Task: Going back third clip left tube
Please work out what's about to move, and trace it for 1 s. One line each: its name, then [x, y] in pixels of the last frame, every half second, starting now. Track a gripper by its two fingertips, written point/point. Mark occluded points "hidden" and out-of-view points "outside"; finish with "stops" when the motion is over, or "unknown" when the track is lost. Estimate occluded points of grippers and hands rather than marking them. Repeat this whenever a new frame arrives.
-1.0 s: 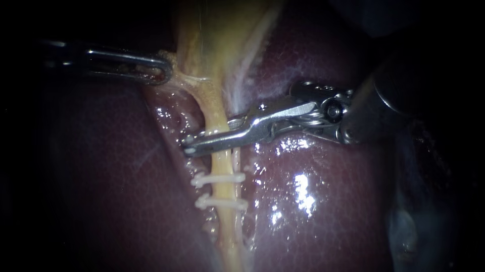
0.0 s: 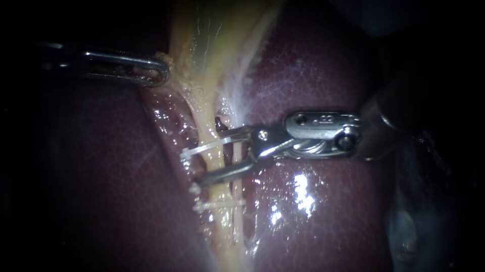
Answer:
right gripper: [193, 183]/[199, 144] [246, 169]/[244, 123] [283, 174]/[280, 124]

